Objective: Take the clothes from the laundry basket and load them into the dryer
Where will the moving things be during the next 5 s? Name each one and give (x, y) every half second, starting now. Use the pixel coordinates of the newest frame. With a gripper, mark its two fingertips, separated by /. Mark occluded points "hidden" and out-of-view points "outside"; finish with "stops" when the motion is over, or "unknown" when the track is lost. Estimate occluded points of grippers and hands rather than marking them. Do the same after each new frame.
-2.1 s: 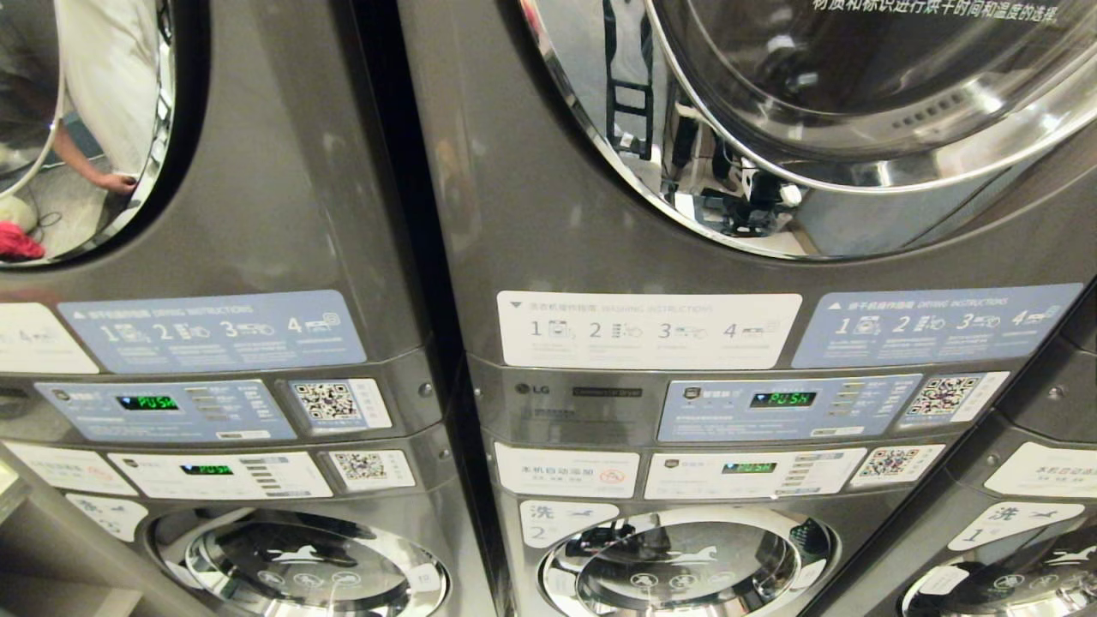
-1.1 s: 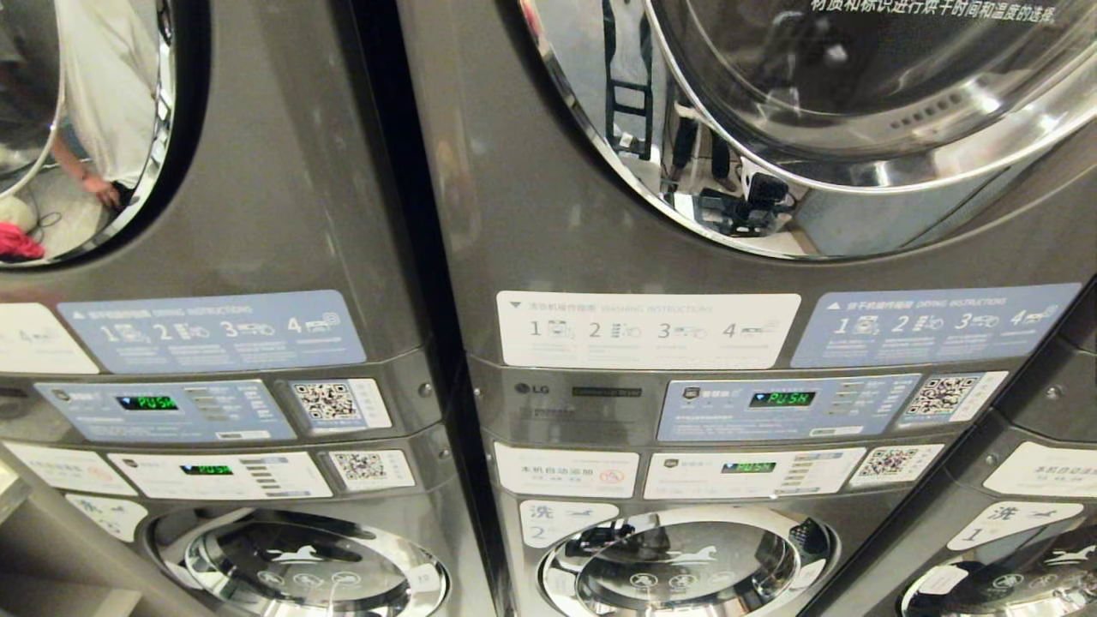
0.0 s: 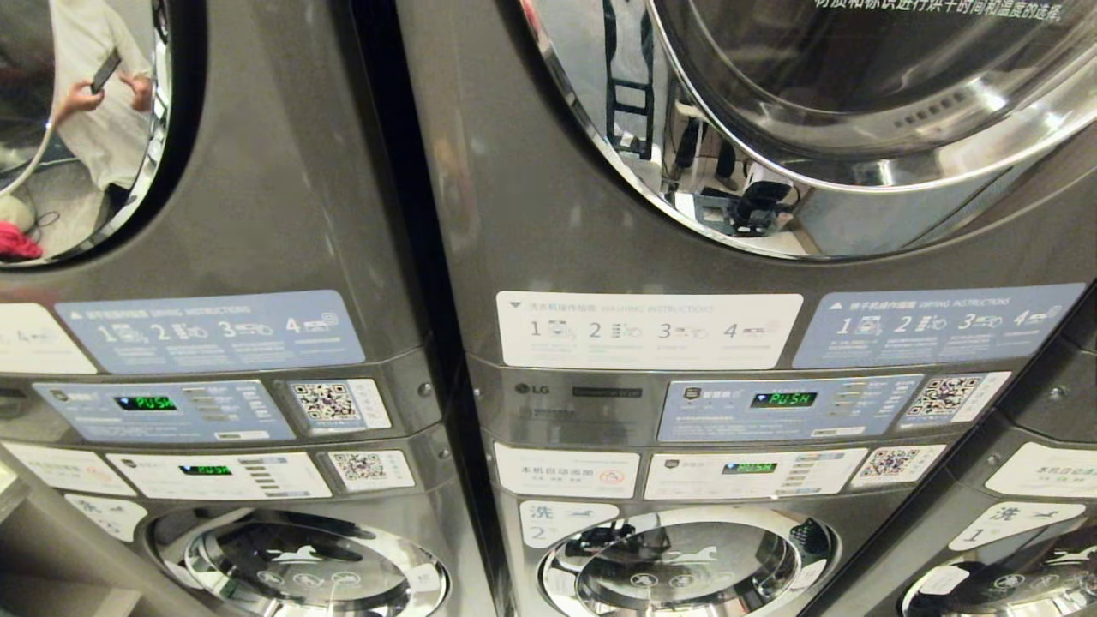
round chrome and glass dryer door: (850, 60) (850, 60) (850, 60) (850, 60) (850, 60) (852, 63) (878, 78) (923, 101) (1053, 198) (1083, 269) hidden

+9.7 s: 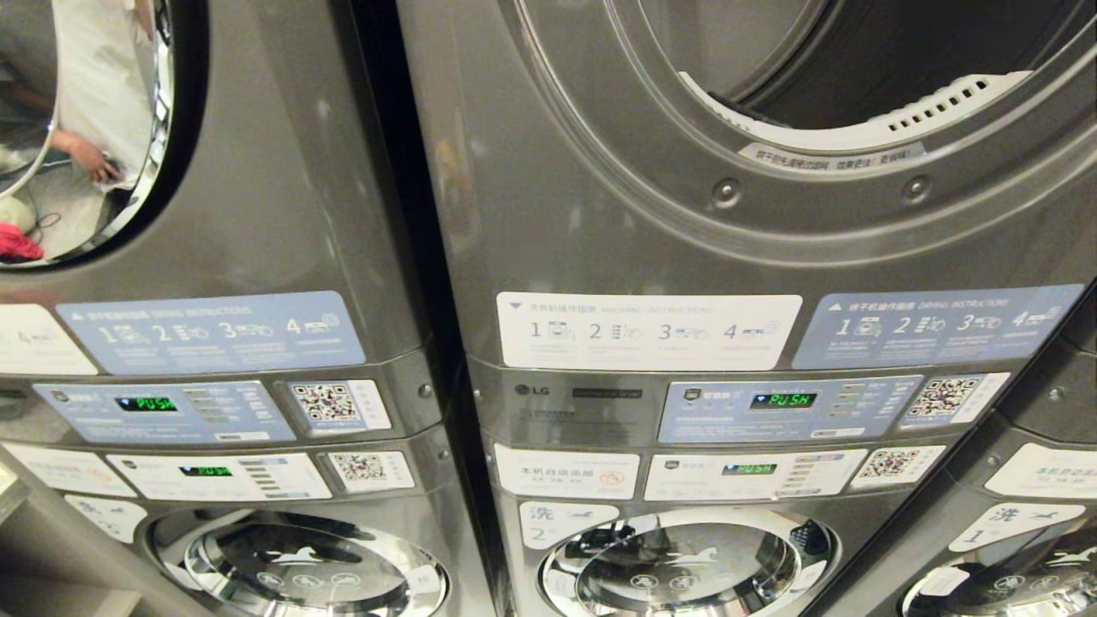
round chrome and glass dryer door: hidden hidden hidden hidden hidden hidden hidden hidden hidden (1094, 257) (1078, 214)

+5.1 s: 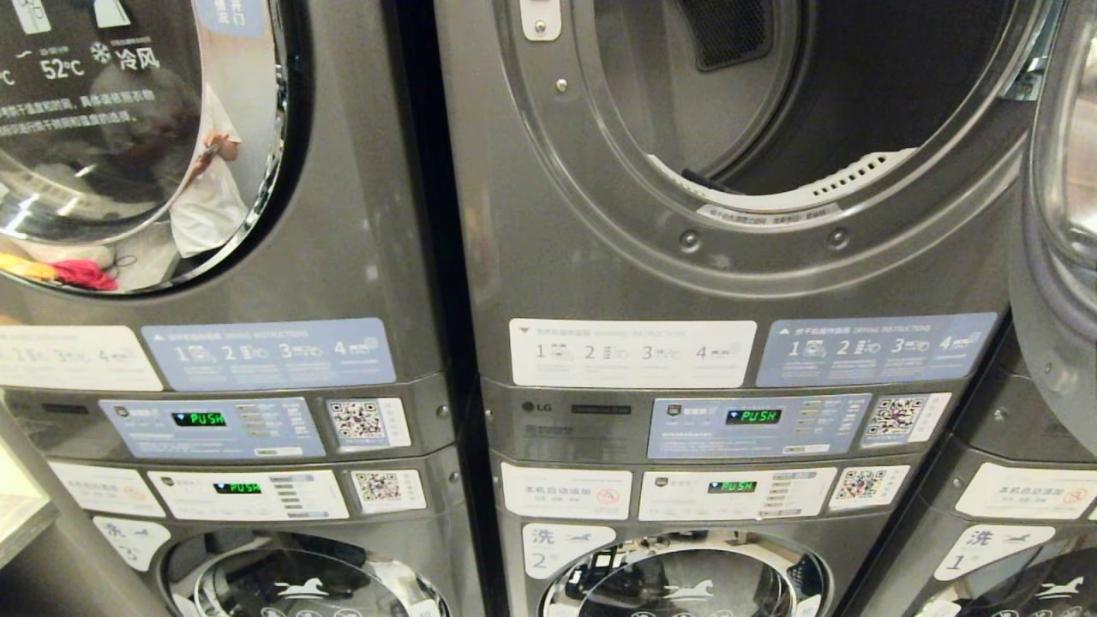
round chrome and glass dryer door: (1071, 197) (1063, 181) (1033, 150) (992, 118) (910, 109) (818, 105) (690, 99) (529, 89) (384, 86) (298, 84) (272, 82)

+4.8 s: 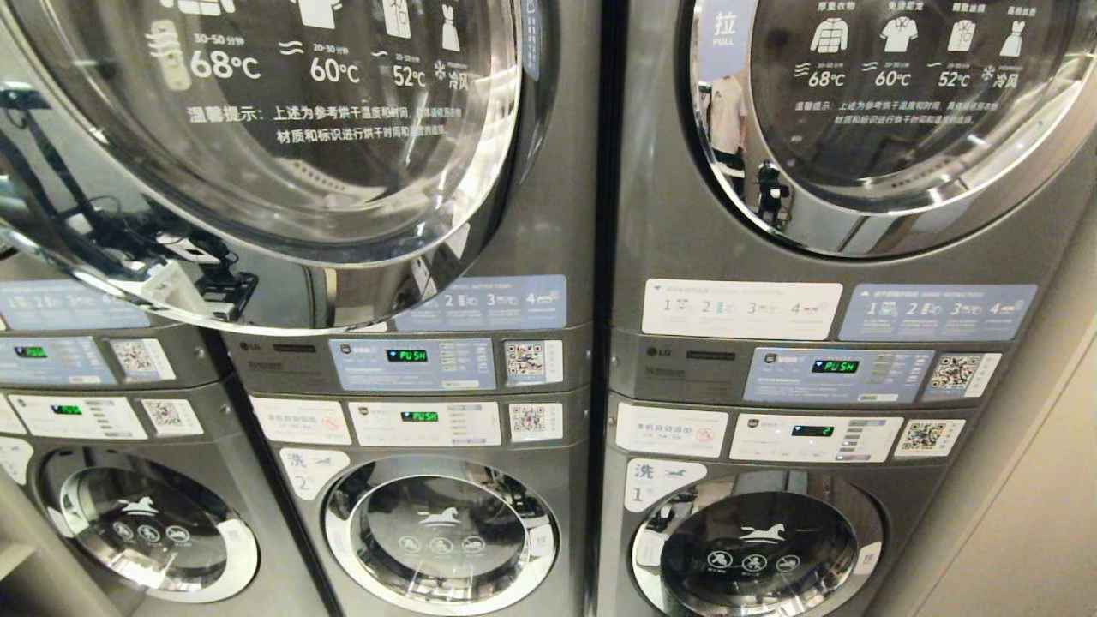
round chrome and glass dryer door: (271, 82) (274, 82) (277, 82) (278, 82) (279, 85) (281, 90) (303, 96) (380, 103) (456, 110) (665, 108) (787, 102)
left gripper: outside outside outside outside outside outside outside outside (389, 230)/(396, 243) (486, 226)/(492, 239) (574, 227)/(579, 238)

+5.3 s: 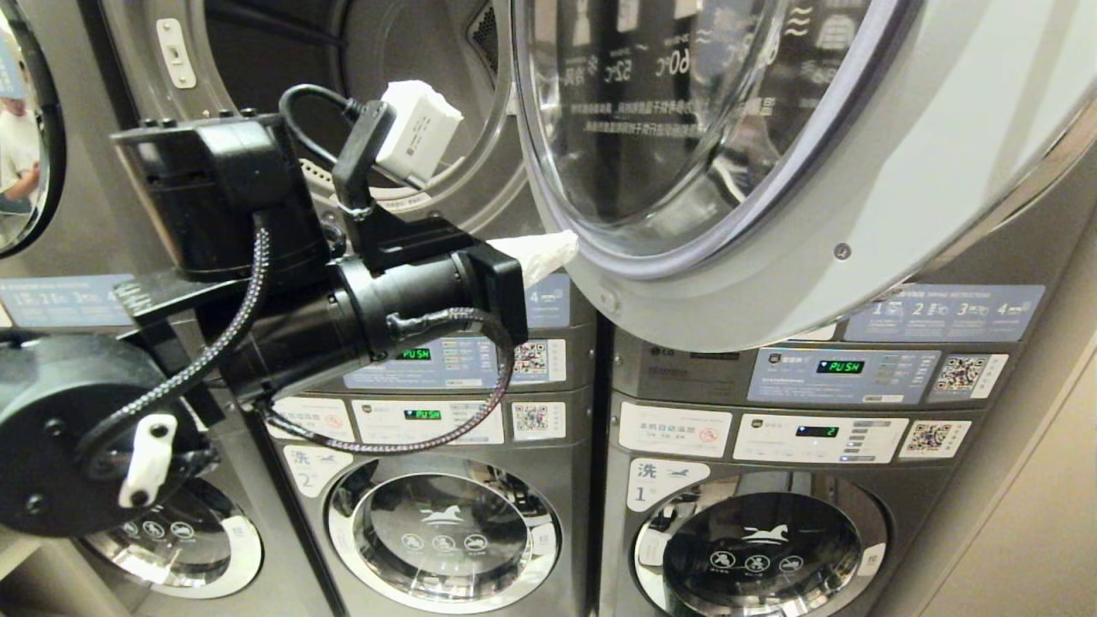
round chrome and glass dryer door: (806, 99) (806, 96) (807, 96) (807, 96) (807, 96) (807, 96) (809, 92) (812, 80) (815, 67) (819, 51) (822, 33)
left gripper: (569, 236)/(574, 247) (461, 288)/(464, 298) (303, 490)/(307, 499) outside outside outside outside outside outside outside outside

